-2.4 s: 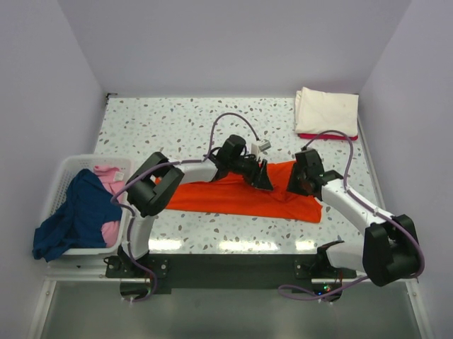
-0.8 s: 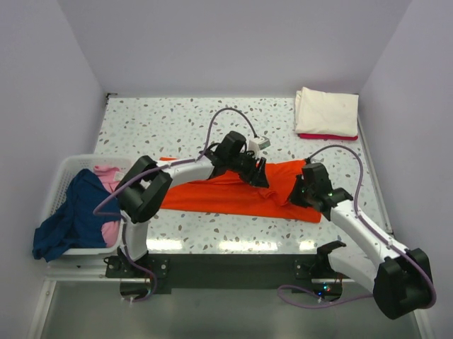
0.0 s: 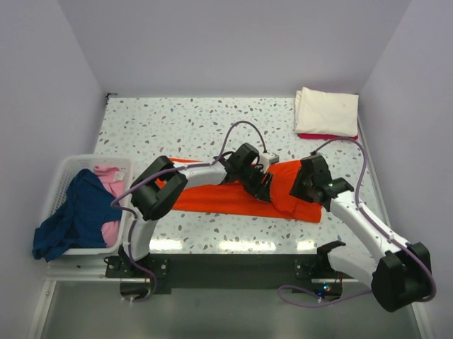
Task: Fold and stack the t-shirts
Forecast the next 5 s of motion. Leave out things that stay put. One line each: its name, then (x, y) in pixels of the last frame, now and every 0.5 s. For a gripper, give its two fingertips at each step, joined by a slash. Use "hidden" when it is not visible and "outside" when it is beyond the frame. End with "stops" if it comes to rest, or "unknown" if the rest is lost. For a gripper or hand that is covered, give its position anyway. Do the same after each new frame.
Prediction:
robot's left gripper: (264, 196)/(270, 201) (259, 197)/(265, 201) (257, 194)/(264, 199) (255, 194)/(263, 199) (257, 193)/(265, 198) (259, 196)/(264, 199) (260, 196)/(260, 196) (257, 195)/(264, 198) (262, 196)/(263, 196) (260, 193)/(260, 193) (254, 195)/(259, 197)
robot's right gripper: (291, 192)/(298, 194) (302, 182)/(309, 186) (301, 175)/(302, 176) (305, 165)/(306, 166) (304, 166)/(311, 170) (286, 184)/(294, 187) (287, 199)/(294, 201) (290, 205)/(294, 207) stops

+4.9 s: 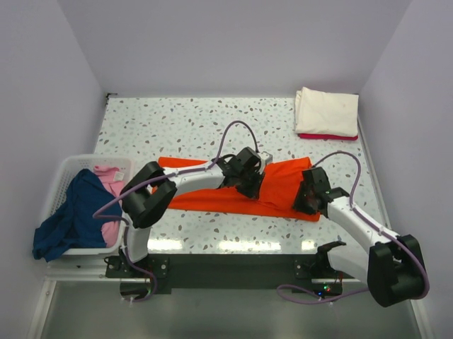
orange t-shirt: (238, 188) (238, 188) (238, 188) (238, 188) (237, 188) (235, 185) (232, 185) (243, 177) (246, 174) stops
robot's left gripper: (255, 196)/(258, 197) (243, 166)/(246, 167) (242, 179)/(242, 180) (238, 182)/(240, 183) (220, 173)/(224, 175) (202, 192)/(204, 193) (208, 203)/(210, 203) (247, 197)/(249, 197) (256, 186)/(262, 185) (219, 144)/(227, 143) (217, 139)/(228, 140)
robot's right gripper: (292, 207)/(297, 208) (293, 195)/(297, 197) (291, 195)/(296, 196) (290, 196)/(295, 197) (287, 189)/(294, 192) (281, 182)/(289, 185) (267, 156)/(274, 157) (239, 125)/(248, 124) (231, 122)/(245, 120) (246, 114)/(262, 114) (236, 185)/(250, 182)

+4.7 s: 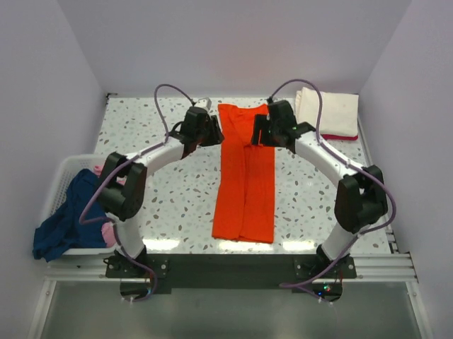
robot's left gripper: (215, 139)/(224, 138) (217, 136)/(227, 137) (219, 132)/(228, 132) (220, 131)/(230, 132) (221, 130)/(229, 131) (220, 128)/(224, 128) (219, 128)/(219, 128) (216, 127)/(217, 127) (201, 128)/(213, 127) (197, 176)/(207, 173) (203, 213)/(213, 212)
robot's right gripper: (251, 141)/(267, 142) (230, 194)/(244, 191) (215, 226)/(226, 220) (208, 232)/(215, 229) (213, 232)/(214, 231) (218, 233)/(218, 233) (218, 236)/(218, 236) (217, 238)/(219, 237) (224, 214)/(237, 210) (266, 212)/(277, 213) (269, 233)/(278, 235)

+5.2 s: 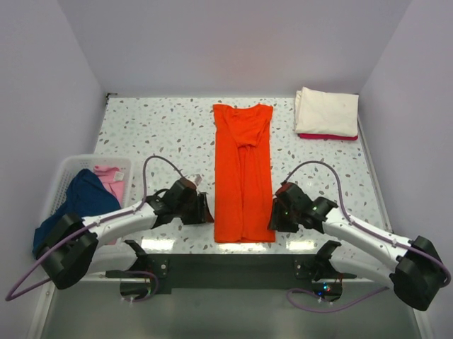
robot's left gripper: (203, 221)/(213, 220) (210, 230)/(220, 230) (217, 234)/(223, 234) (219, 235)/(219, 235) (219, 235)/(219, 235) (218, 236)/(218, 236) (212, 238)/(218, 239) (210, 242)/(216, 242) (212, 242)/(217, 242) (216, 243)/(217, 243) (217, 250)/(217, 250)
robot's right gripper: (268, 228)/(277, 229) (265, 232)/(273, 231) (264, 234)/(271, 234) (268, 237)/(269, 237) (272, 237)/(272, 237) (275, 239)/(275, 239) (271, 243)/(282, 243) (271, 240)/(280, 242) (269, 242)/(275, 244) (270, 243)/(270, 244) (274, 250)/(274, 250)

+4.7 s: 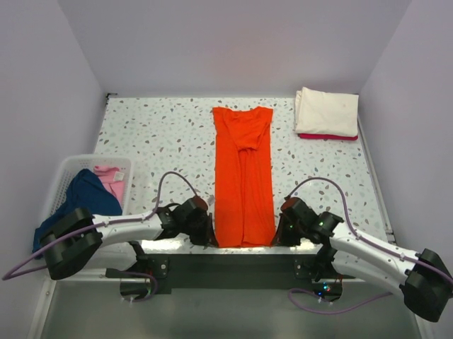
orange t-shirt: (243, 178) (243, 180) (243, 167) (243, 160) (242, 155) stops
robot's left gripper: (217, 245)/(217, 245) (221, 239)/(221, 239) (228, 197)/(228, 197) (224, 167)/(224, 167) (219, 160)/(219, 160) (219, 155)/(219, 155) (216, 155)/(221, 153) (221, 147)/(221, 147) (230, 156)/(230, 156) (223, 151)/(223, 151) (223, 150)/(223, 150)
robot's right gripper: (272, 244)/(272, 244) (272, 240)/(272, 240) (265, 201)/(265, 201) (261, 172)/(261, 172) (263, 161)/(263, 161) (266, 158)/(266, 158) (266, 153)/(269, 154) (259, 150)/(264, 151) (251, 155)/(253, 156) (259, 151)/(261, 151) (263, 145)/(266, 146)

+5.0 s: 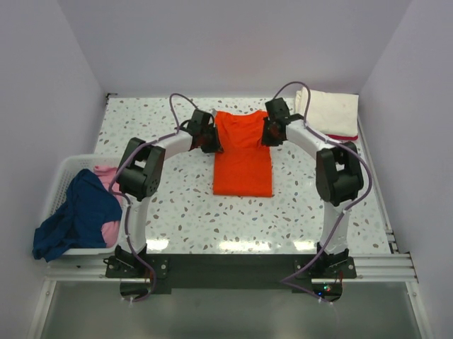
orange t-shirt: (242, 154) (242, 154) (242, 154) (243, 153) (243, 156) (243, 167) (243, 174) stops
robot's left gripper: (223, 150)/(223, 150) (223, 146)/(224, 146) (221, 154)/(221, 154) (221, 154)/(221, 154) (219, 157)/(219, 157) (215, 169)/(215, 169) (210, 177)/(210, 177) (212, 174)/(215, 173) (218, 206)/(221, 206) (216, 214)/(217, 214) (208, 213)/(216, 212)
robot's right gripper: (263, 144)/(266, 144) (264, 145)/(267, 145) (265, 155)/(267, 156) (267, 155)/(269, 155) (267, 158)/(269, 158) (266, 169)/(267, 169) (267, 178)/(271, 178) (269, 177)/(278, 179) (246, 207)/(254, 209) (255, 219)/(262, 221) (265, 216)/(272, 218)

